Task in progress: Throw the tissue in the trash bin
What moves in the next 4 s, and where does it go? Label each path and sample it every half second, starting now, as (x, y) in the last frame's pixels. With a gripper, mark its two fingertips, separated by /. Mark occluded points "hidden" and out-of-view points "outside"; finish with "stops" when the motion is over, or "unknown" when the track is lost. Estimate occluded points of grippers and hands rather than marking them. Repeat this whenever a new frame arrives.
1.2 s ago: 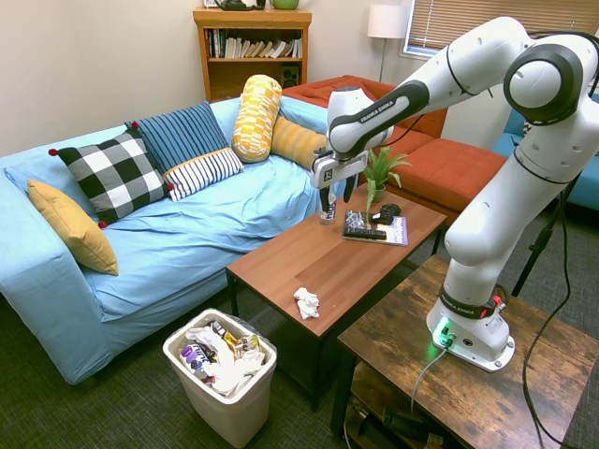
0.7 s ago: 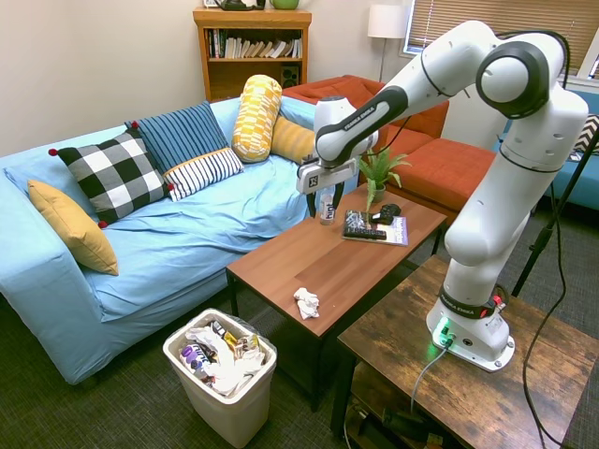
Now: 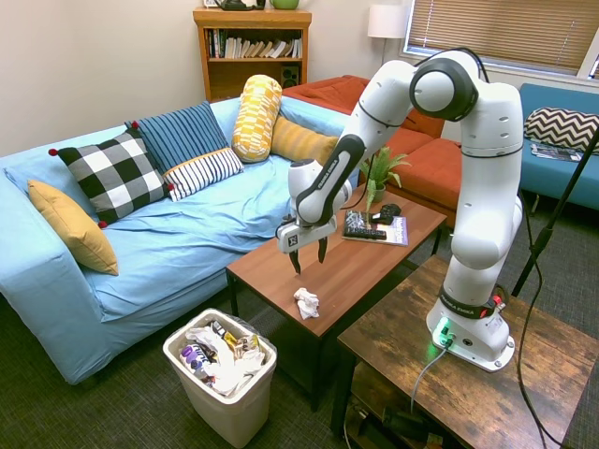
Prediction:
crumpled white tissue: (307, 303) (307, 303) (307, 303) (306, 303) (304, 296) (282, 284) (246, 302) (231, 319) (228, 323)
robot gripper: (299, 274)/(321, 263) (297, 286)/(319, 275) (296, 298)/(317, 286) (296, 305)/(314, 295) (296, 299)/(306, 292) (276, 286)/(282, 281) (239, 304)/(244, 299) (222, 320)/(226, 316) (219, 324)/(224, 320)

